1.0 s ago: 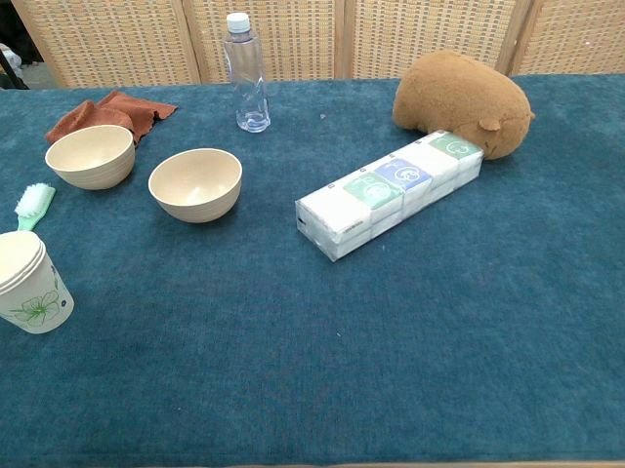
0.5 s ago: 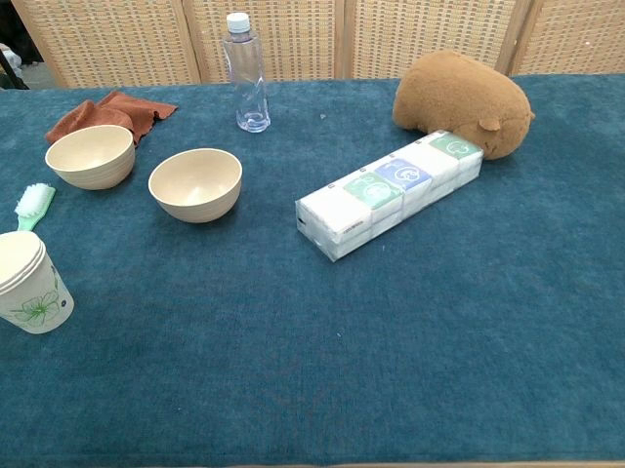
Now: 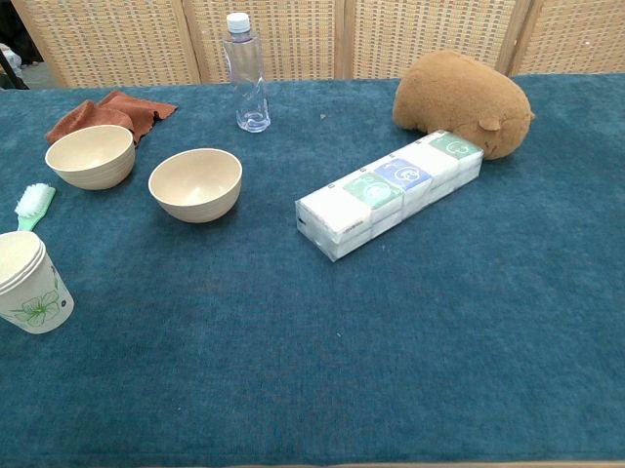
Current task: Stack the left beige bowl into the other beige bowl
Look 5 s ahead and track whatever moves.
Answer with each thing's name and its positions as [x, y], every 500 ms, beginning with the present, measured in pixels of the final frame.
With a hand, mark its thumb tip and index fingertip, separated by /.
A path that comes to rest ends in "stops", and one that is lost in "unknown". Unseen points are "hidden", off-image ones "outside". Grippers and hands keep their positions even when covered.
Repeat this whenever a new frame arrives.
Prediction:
beige bowl: [91, 157] [91, 157] [91, 157] [92, 153] [106, 109] [192, 140] [199, 161] [194, 174] stops
black and silver robot hand: outside [14, 167]/[40, 130] [61, 177]/[67, 167] [63, 171]/[65, 164] [73, 131]/[75, 123] [153, 159]/[157, 153] [165, 181]/[169, 176] [155, 190]/[175, 172] [136, 190]/[173, 118] [109, 202]/[158, 114] [100, 240]/[165, 156]

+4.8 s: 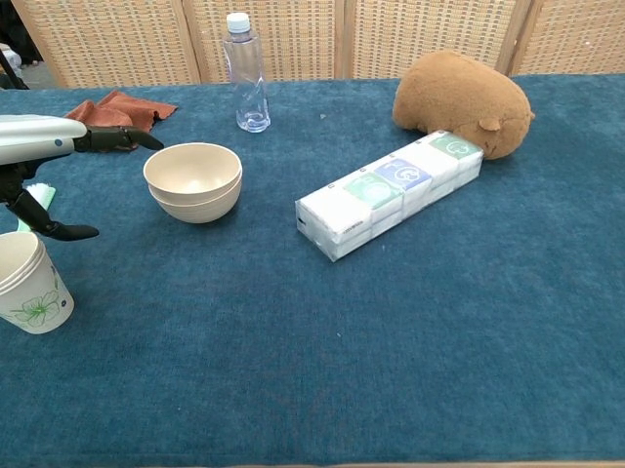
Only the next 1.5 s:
black and silver robot hand: [98, 232]/[162, 147] [104, 252]/[168, 169] [107, 257]/[170, 174] [102, 214]/[159, 121]

